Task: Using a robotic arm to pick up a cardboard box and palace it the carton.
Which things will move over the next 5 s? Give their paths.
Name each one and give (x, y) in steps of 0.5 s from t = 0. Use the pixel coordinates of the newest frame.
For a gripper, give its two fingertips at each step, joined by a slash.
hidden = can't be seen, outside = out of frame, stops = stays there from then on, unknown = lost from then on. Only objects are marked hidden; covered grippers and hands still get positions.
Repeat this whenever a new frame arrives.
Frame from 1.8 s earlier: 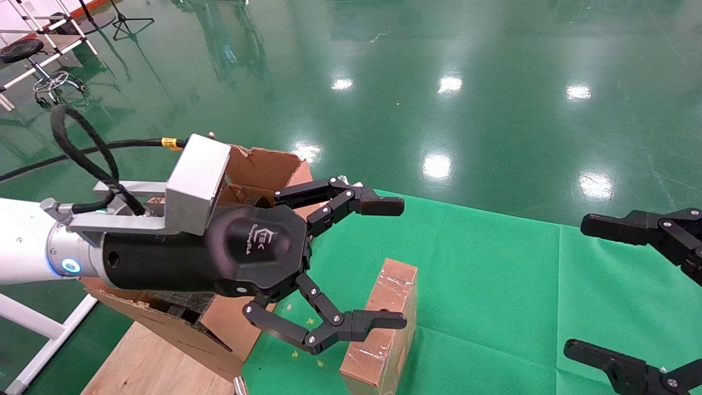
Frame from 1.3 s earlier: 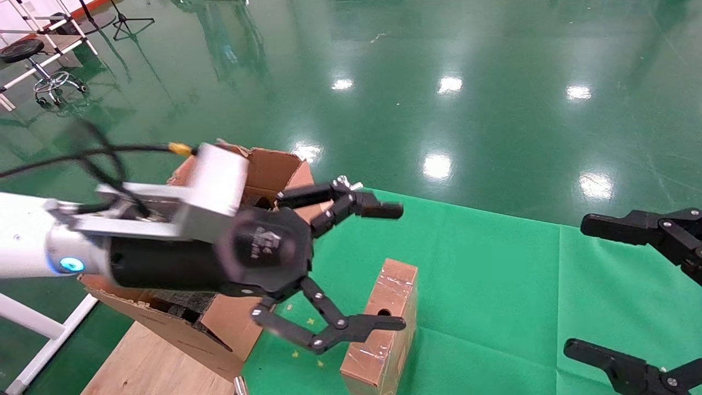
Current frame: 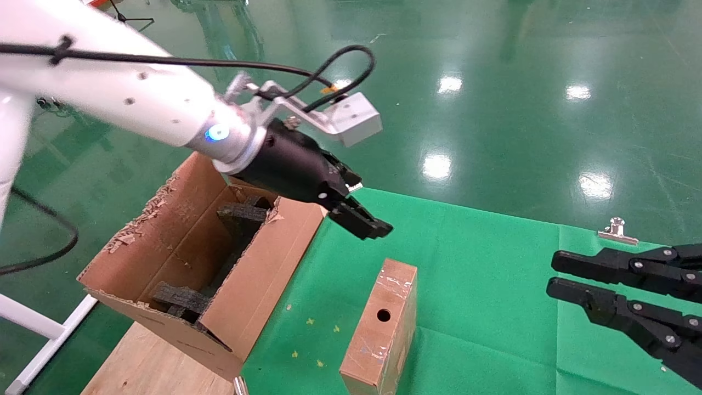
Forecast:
small taped cardboard box: (382, 331) (382, 331) (382, 331) (382, 331) (382, 331) (382, 331) (376, 337) (317, 247) (247, 133) (208, 163) (183, 217)
robot's left gripper: (386, 240)/(367, 196) (404, 289)/(373, 249) (408, 331)/(374, 288) (413, 341)/(379, 298) (411, 342)/(379, 299) (410, 340)/(380, 300) (406, 333)/(385, 305) (392, 247)/(383, 235) (256, 104)/(249, 95) (189, 175)/(183, 167) (179, 189)/(173, 182)
robot's right gripper: (648, 333)/(653, 298) (647, 319)/(649, 310) (648, 317)/(648, 311) (648, 317)/(648, 311) (648, 317)/(649, 311) (648, 325)/(651, 303) (653, 353)/(663, 284) (671, 386)/(684, 268) outside/(692, 265) stops

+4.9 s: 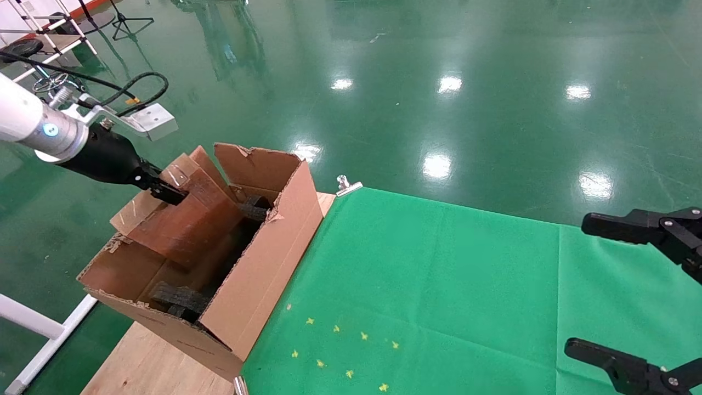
small taped cardboard box: (184, 217) (179, 218) (175, 236) (177, 245) (184, 250) (188, 247) (192, 245) (201, 254) (213, 271) stops
robot's left gripper: (183, 191)/(177, 184) (175, 196)/(169, 190) (169, 216)/(163, 212) (176, 230)/(169, 226) (186, 237)/(180, 234) (190, 239)/(183, 235) (192, 240)/(178, 232) (212, 205)/(189, 189) (249, 164)/(223, 143) (288, 179)/(265, 156) (342, 202)/(324, 172)

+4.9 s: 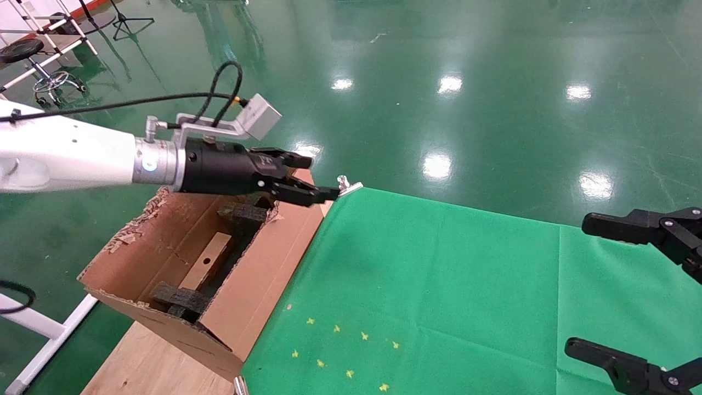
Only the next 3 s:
robot's left gripper: (333, 197)/(314, 169) (372, 223)/(358, 182) (390, 269)/(385, 202) (383, 340)/(391, 236) (384, 336)/(390, 234) (385, 331)/(390, 232) (385, 330)/(391, 231)

